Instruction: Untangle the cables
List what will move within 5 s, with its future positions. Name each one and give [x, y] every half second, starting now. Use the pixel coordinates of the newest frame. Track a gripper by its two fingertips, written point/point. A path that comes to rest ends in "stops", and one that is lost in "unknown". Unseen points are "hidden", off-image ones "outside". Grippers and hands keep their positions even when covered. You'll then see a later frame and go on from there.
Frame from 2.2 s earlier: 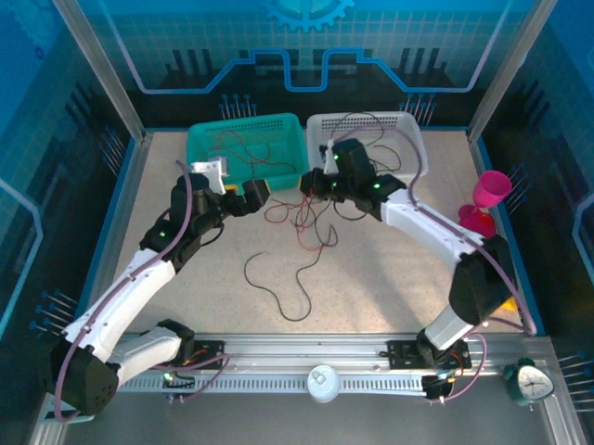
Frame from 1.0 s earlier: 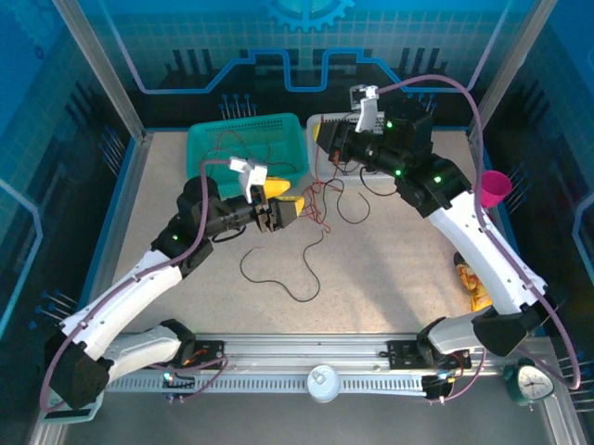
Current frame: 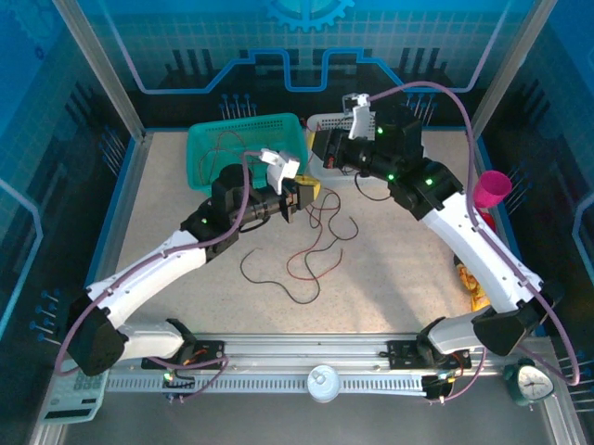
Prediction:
thin red cable: [306, 158] [283, 146] [259, 135] [248, 143] [241, 155] [238, 160] stops
long black cable: [288, 273] [288, 273] [288, 273] [288, 273] [288, 273] [288, 273] [288, 273] [288, 273] [286, 273] [283, 229] [299, 181]
robot's left gripper: [319, 184]/[319, 184] [303, 161]/[304, 162] [269, 114]/[270, 114] [262, 120]/[263, 120] [238, 126]/[268, 130] [222, 105]/[256, 107] [204, 131]/[236, 127] [204, 136]/[235, 130] [203, 133]/[234, 127] [207, 138]/[236, 132] [217, 154]/[243, 149]
robot's right gripper: [310, 138]/[310, 138] [318, 144]/[335, 146] [332, 173]/[351, 175] [320, 202]/[341, 203] [299, 235]/[320, 231] [269, 276]/[283, 266] [273, 283]/[280, 275] [275, 288]/[279, 282] [274, 283]/[275, 282] [270, 204]/[270, 204] [290, 152]/[290, 152]

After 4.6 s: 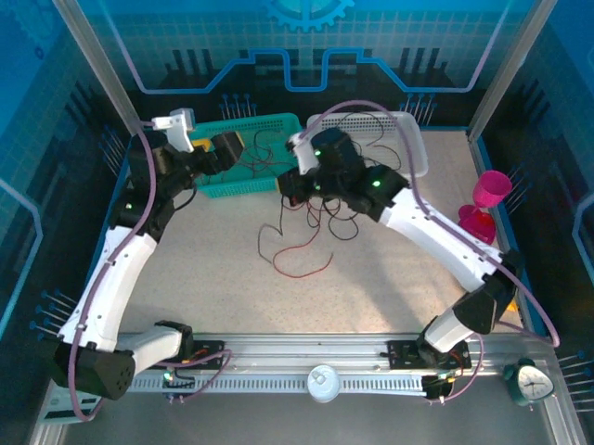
thin red cable: [303, 240] [303, 240] [303, 240] [303, 240] [303, 240] [303, 240] [303, 240] [303, 240] [304, 234] [306, 224] [308, 214]
long black cable: [283, 218] [303, 172] [350, 85] [357, 108] [360, 151] [367, 157] stops
robot's left gripper: [209, 142]/[238, 136] [218, 154]/[244, 149] [223, 160]/[248, 155] [242, 171]/[267, 169] [246, 173]/[271, 172] [254, 183]/[281, 183] [270, 216]/[298, 222] [267, 247]/[288, 254] [269, 255]/[284, 260] [274, 259]/[279, 261] [279, 236]/[279, 236]
robot's right gripper: [277, 184]/[278, 184] [297, 145]/[298, 145] [346, 83]/[346, 83] [350, 97]/[351, 97] [356, 147]/[357, 147] [359, 129]/[379, 138] [344, 158]/[365, 164] [334, 191]/[355, 196] [335, 186]/[356, 191] [336, 185]/[357, 190] [338, 181]/[359, 186]

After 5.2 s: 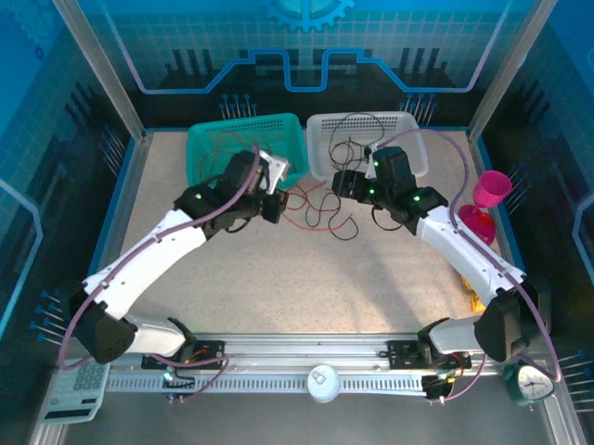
thin red cable: [308, 210] [290, 185] [272, 161] [254, 137] [254, 140] [253, 143] [258, 129] [255, 129] [245, 141] [238, 139] [241, 151]
robot's left gripper: [284, 200]/[284, 200] [249, 122]/[249, 122] [241, 120]/[241, 120] [233, 132]/[233, 132] [222, 141]/[223, 141] [240, 154]/[241, 154] [238, 110]/[239, 110] [234, 131]/[234, 131] [227, 147]/[227, 147] [221, 137]/[221, 136] [219, 152]/[238, 148]
robot's right gripper: [337, 182]/[358, 186] [340, 182]/[363, 186] [346, 185]/[369, 188] [349, 185]/[371, 188] [346, 188]/[368, 191] stops

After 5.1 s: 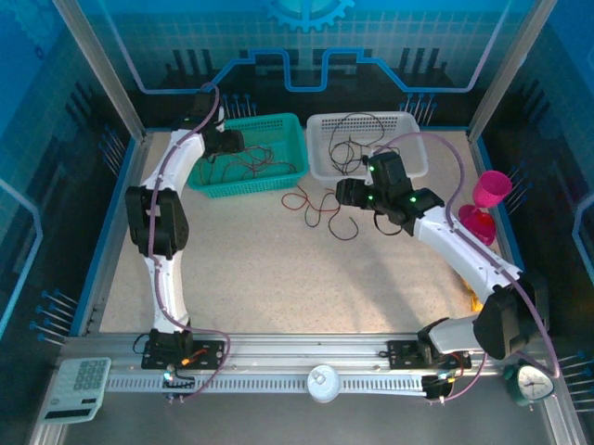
short black cable: [331, 217] [332, 216] [332, 216] [329, 202] [343, 130] [348, 132] [347, 150] [349, 157] stops
robot's left gripper: [216, 150]/[237, 147] [227, 138]/[254, 134] [218, 168]/[245, 159] [221, 171]/[247, 161] [222, 171]/[248, 161] [228, 173]/[254, 164] [242, 179]/[269, 172] [245, 191]/[273, 185] stops
robot's right gripper: [341, 190]/[364, 193] [315, 206]/[337, 206] [300, 212]/[319, 210] [310, 205]/[311, 205] [341, 97]/[342, 97] [351, 97]/[352, 97] [340, 130]/[359, 132] [325, 155]/[344, 156] [321, 201]/[339, 202] [322, 205]/[336, 204] [317, 203]/[332, 201]

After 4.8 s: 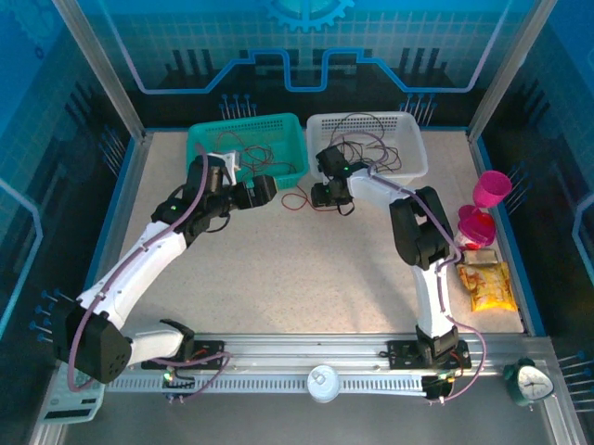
robot's right gripper: [318, 202]/[333, 200] [317, 211]/[332, 208] [314, 202]/[330, 199] [312, 211]/[327, 205] [311, 210]/[325, 204] [315, 217]/[329, 211] [312, 213]/[326, 207] [316, 219]/[330, 213] [314, 222]/[328, 217] [311, 211]/[326, 205] [311, 220]/[326, 213]

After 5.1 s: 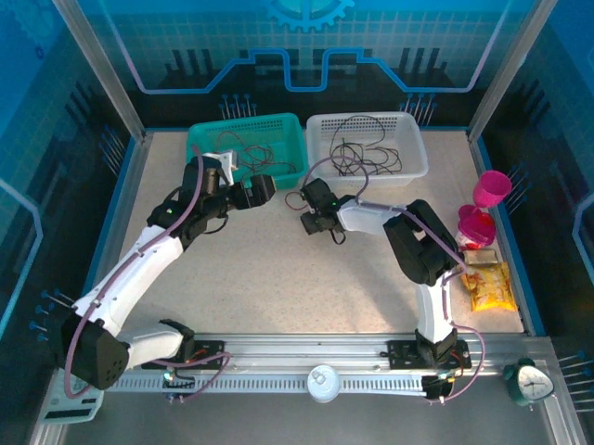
short red cable: [310, 202] [311, 205] [309, 198] [285, 158] [245, 130] [247, 145] [248, 159] stops
robot's left gripper: [242, 189]/[271, 184] [241, 189]/[270, 184] [240, 188]/[269, 183] [209, 178]/[238, 168] [200, 181]/[227, 170] [201, 184]/[228, 171] [192, 182]/[222, 171] [185, 195]/[218, 189] [182, 203]/[216, 201] [190, 208]/[223, 208] [195, 209]/[227, 210]
robot's right gripper: [310, 224]/[325, 217] [307, 234]/[320, 226] [316, 229]/[317, 229] [292, 159]/[293, 159] [245, 144]/[245, 144] [240, 164]/[260, 160] [281, 164]/[310, 152] [349, 198]/[384, 191] [389, 205]/[424, 204] [383, 212]/[416, 207] [390, 210]/[423, 208]

